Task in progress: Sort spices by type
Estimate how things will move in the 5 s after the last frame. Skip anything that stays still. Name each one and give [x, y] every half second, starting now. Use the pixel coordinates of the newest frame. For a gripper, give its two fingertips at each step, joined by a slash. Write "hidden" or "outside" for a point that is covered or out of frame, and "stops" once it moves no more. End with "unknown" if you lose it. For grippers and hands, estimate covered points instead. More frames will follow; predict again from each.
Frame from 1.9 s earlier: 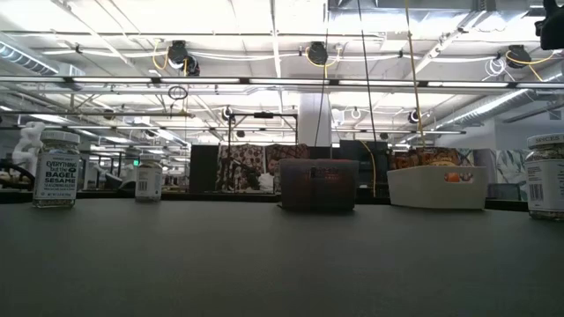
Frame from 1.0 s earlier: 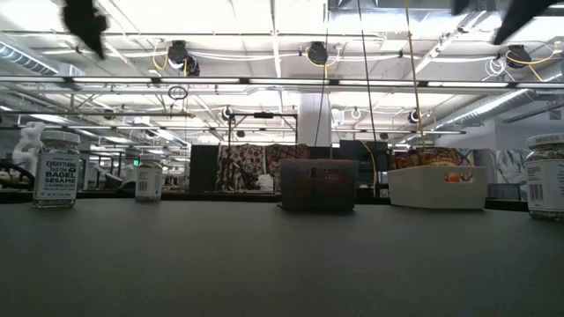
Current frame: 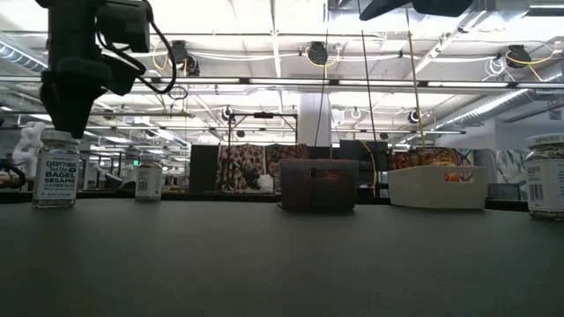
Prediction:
bagel sesame seasoning jar: [57, 169] [57, 169] [57, 169] [75, 156] [131, 114] [193, 111] [245, 144] [266, 157] stops
left gripper: [77, 139]/[67, 138] [70, 148]/[64, 145] [62, 152]/[63, 149] [74, 136]/[78, 134] [124, 87]/[127, 88] [181, 80]/[184, 81] [232, 111]/[238, 111] [251, 105]/[257, 104] [248, 74]/[254, 72] [245, 49]/[251, 47] outside
right gripper: [360, 19]/[366, 15] [358, 21]/[364, 17] [357, 24]/[362, 19] [352, 29]/[358, 25] [353, 32]/[358, 27] [382, 25]/[388, 21] [426, 15]/[433, 12] outside outside outside [310, 38]/[301, 20]

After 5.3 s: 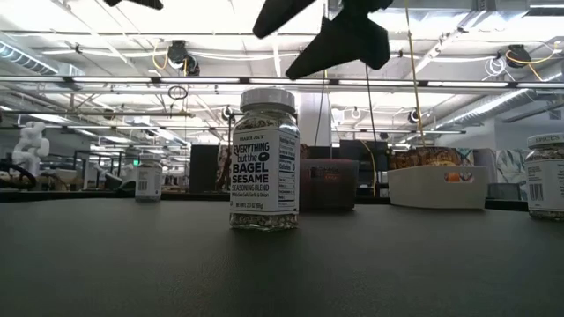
bagel sesame seasoning jar: [265, 159] [265, 159] [265, 159] [268, 151] [319, 114] [552, 9] hidden hidden hidden hidden hidden
left gripper: [161, 9]/[152, 0] [162, 22]/[160, 1] [163, 22]/[161, 2] [163, 22]/[162, 3] [162, 23]/[162, 4] [159, 26]/[159, 6] [163, 31]/[164, 13] [163, 31]/[164, 13] [162, 31]/[163, 13] [163, 31]/[164, 11] [165, 29]/[166, 8]
right gripper: [288, 77]/[256, 36] [281, 87]/[250, 49] [282, 113]/[234, 81] [288, 118]/[231, 91] [298, 98]/[242, 75] outside outside outside outside outside outside

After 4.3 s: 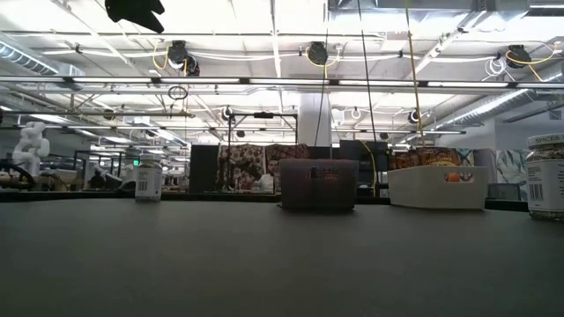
bagel sesame seasoning jar: [551, 177] [551, 177] [551, 177] [551, 177] [549, 177] [547, 177] [520, 182] [496, 197] [493, 201] stops
right gripper: outside outside [475, 34]/[523, 45] [508, 104]/[552, 101] [516, 143]/[562, 138] [521, 151]/[562, 146] [513, 149]/[535, 149] [488, 144]/[502, 148] [458, 142]/[471, 152] [405, 138]/[411, 142] [423, 161]/[437, 161]

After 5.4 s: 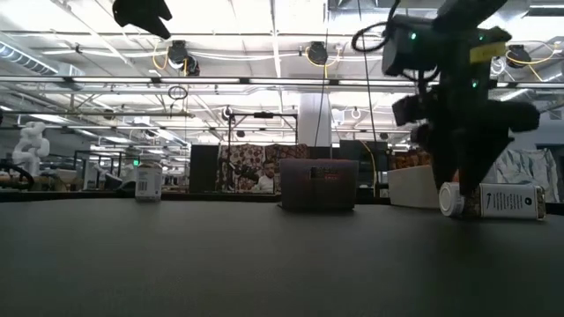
bagel sesame seasoning jar: [493, 201] [495, 201] [428, 165] [361, 129] [320, 143] [317, 166] [318, 172] stops
right gripper: [441, 193]/[466, 197] [454, 214]/[473, 219] [392, 161]/[418, 163] [330, 108]/[363, 106] [293, 116]/[330, 117] [285, 137]/[321, 135] [282, 124]/[322, 129] [284, 77]/[305, 93] [295, 93]/[299, 101] [299, 109]/[299, 113] [301, 118]/[303, 122]

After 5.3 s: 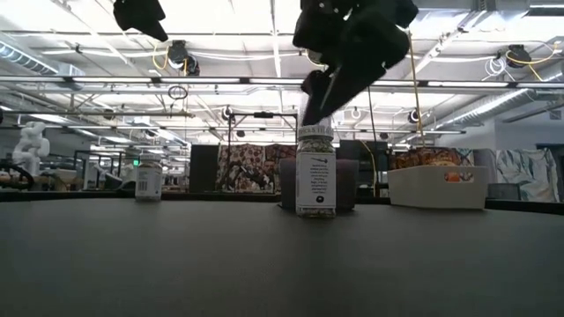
bagel sesame seasoning jar: [316, 172] [318, 172] [318, 172] [318, 172] [322, 161] [328, 140] [384, 30] hidden hidden hidden [501, 11]
left gripper: [167, 41]/[164, 18] [167, 41]/[164, 18] [167, 41]/[164, 18] [167, 41]/[163, 19] [167, 41]/[163, 19] [167, 41]/[163, 19] [166, 41]/[162, 19] [167, 39]/[163, 17] [167, 39]/[163, 17] [172, 36]/[168, 12] [178, 34]/[175, 11]
right gripper: [302, 123]/[306, 127] [300, 132]/[317, 132] [299, 140]/[313, 139] [301, 146]/[311, 149] [312, 136]/[310, 141] [329, 112]/[312, 119] outside outside outside outside outside

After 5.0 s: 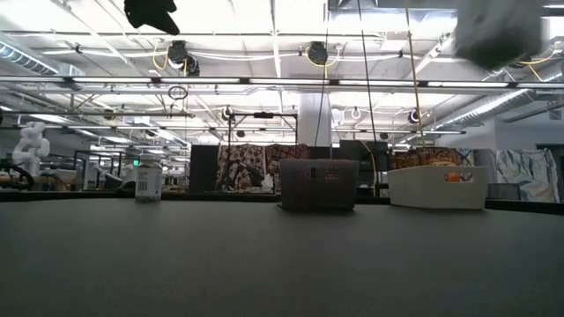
bagel sesame seasoning jar: [501, 11] [404, 129] [381, 163] [380, 172] stops
left gripper: [178, 34]/[175, 11] [180, 40]/[176, 17] [175, 43]/[171, 19] [175, 43]/[171, 19] [175, 43]/[171, 19] [176, 43]/[171, 19] [176, 43]/[171, 19] [177, 43]/[172, 19] [174, 59]/[168, 31] [172, 82]/[165, 51] [184, 82]/[177, 60]
right gripper: outside [378, 111]/[422, 102] [358, 138]/[401, 136] [351, 140]/[393, 141] [337, 142]/[378, 139] [320, 121]/[340, 122] [303, 94]/[298, 101] [352, 112]/[394, 97] [351, 129]/[391, 117] [356, 137]/[393, 128] [361, 146]/[392, 145]

